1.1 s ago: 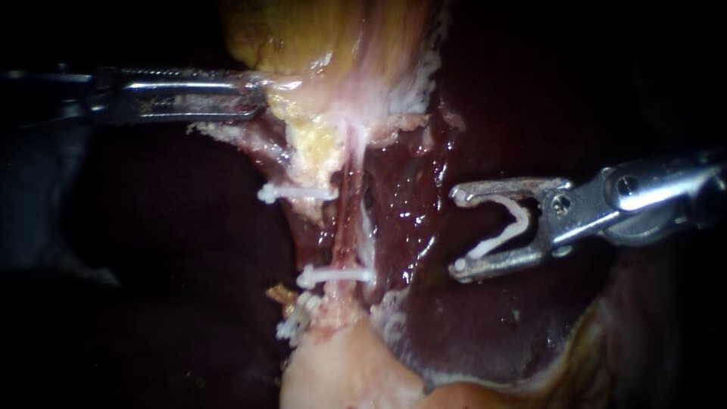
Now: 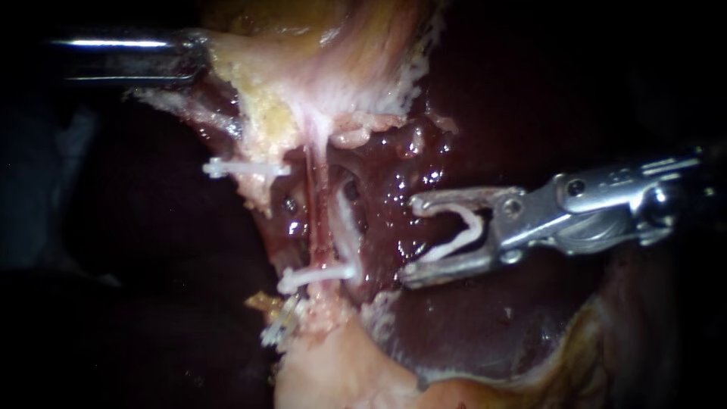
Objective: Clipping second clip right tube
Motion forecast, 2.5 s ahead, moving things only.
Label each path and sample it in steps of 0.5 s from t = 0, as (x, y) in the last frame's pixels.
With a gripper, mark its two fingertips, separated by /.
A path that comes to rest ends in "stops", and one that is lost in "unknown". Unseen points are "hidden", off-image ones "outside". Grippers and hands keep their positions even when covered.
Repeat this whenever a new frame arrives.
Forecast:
white surgical clip: (452, 233) (354, 259) (327, 261) (315, 293) (311, 307) (308, 299)
right gripper: (413, 203)/(402, 277) (323, 233)/(304, 301) (295, 234)/(279, 298) (274, 268)/(265, 332) (265, 289)/(262, 345) (260, 295)/(261, 317)

